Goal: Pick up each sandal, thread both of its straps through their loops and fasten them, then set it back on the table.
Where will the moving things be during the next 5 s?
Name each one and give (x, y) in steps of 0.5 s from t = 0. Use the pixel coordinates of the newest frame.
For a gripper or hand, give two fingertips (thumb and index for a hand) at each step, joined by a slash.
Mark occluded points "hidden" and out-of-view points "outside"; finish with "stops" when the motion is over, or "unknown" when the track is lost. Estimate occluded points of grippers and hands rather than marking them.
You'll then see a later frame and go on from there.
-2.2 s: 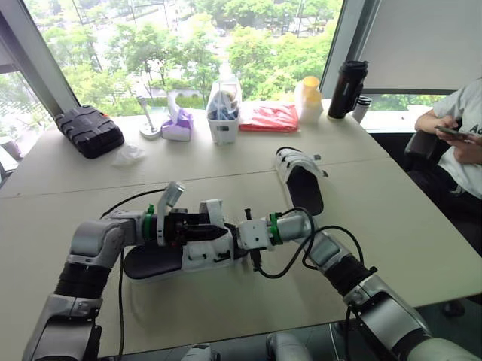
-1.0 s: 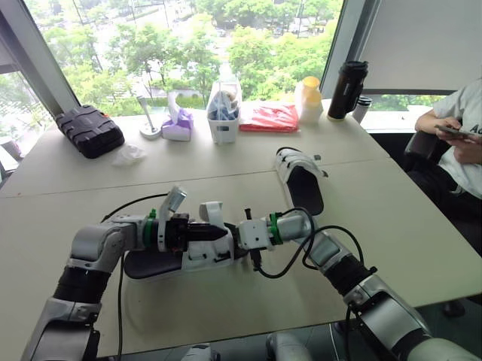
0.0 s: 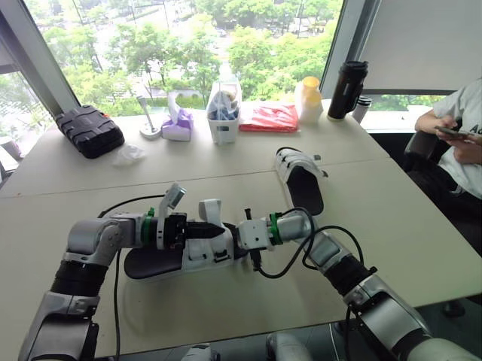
left gripper: (225, 230)/(222, 229) (229, 230)/(225, 229) (227, 232)/(223, 231) (226, 233)/(223, 232) (227, 234)/(224, 233) (226, 238)/(223, 237) (226, 246)/(223, 243) (229, 255)/(226, 252) (229, 255)/(226, 252) (229, 249)/(224, 243) (232, 245)/(224, 234)

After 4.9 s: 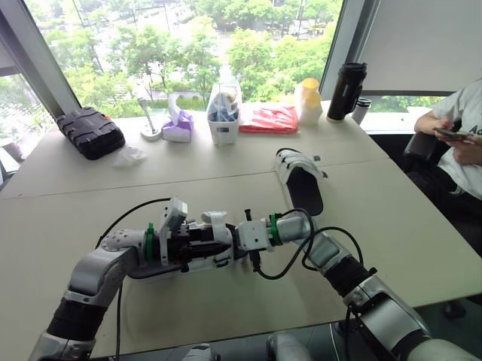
left gripper: (232, 245)/(224, 232) (230, 244)/(225, 239) (228, 250)/(225, 248) (221, 261)/(216, 243) (219, 286)/(209, 251) (226, 310)/(213, 273) (232, 304)/(218, 269) (237, 298)/(224, 268) (238, 289)/(229, 272) (239, 281)/(234, 275) (233, 266)/(229, 263)

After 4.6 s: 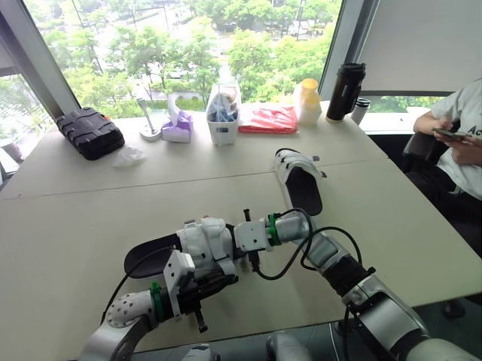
left gripper: (239, 279)/(235, 276) (231, 263)/(227, 260) (224, 246)/(220, 244) (216, 230)/(212, 229) (225, 223)/(217, 218) (221, 206)/(205, 198) (224, 214)/(216, 209) (227, 218)/(224, 215) (222, 205)/(220, 202) (214, 199)/(213, 197) (213, 209)/(211, 206)

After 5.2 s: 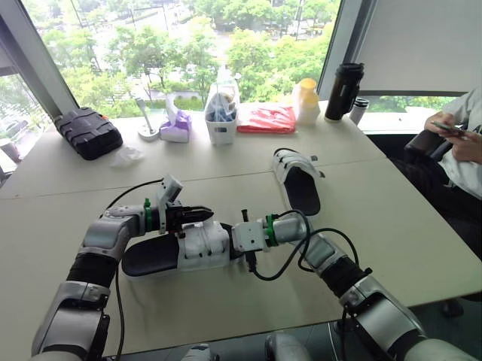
white strapped sandal: (185, 250) (185, 250) (187, 249) (196, 247) (197, 246) (201, 245) (205, 185) (195, 175) (191, 180) stops
left gripper: (214, 214)/(212, 211) (212, 216)/(203, 199) (191, 220)/(180, 207) (181, 245)/(174, 235) (201, 243)/(195, 240) (232, 235)/(228, 238) (221, 159)/(221, 165) (207, 144)/(208, 150) (203, 147)/(205, 153) (199, 149)/(199, 155) (193, 150)/(191, 157)
right gripper: (219, 240)/(220, 244) (220, 241)/(221, 244) (224, 241)/(225, 245) (246, 241)/(247, 244) (270, 224)/(271, 227) (281, 203)/(282, 206) (280, 201)/(281, 204) (275, 201)/(276, 204) (273, 201)/(273, 204) (270, 201)/(271, 204) (268, 200)/(269, 203)
hand on the left: (447, 120)/(453, 124) (447, 120)/(453, 124) (453, 120)/(458, 124) (468, 120)/(473, 124) (469, 119)/(475, 123) (471, 119)/(476, 123) (474, 122)/(478, 127) (475, 121)/(480, 127) (475, 121)/(480, 126) (474, 120)/(479, 125) (471, 120)/(477, 124)
hand on the right: (463, 132)/(447, 138) (464, 133)/(448, 138) (469, 133)/(453, 138) (479, 134)/(466, 140) (480, 134)/(468, 140) (480, 134)/(470, 141) (480, 138)/(474, 144) outside outside outside (480, 135)/(471, 141)

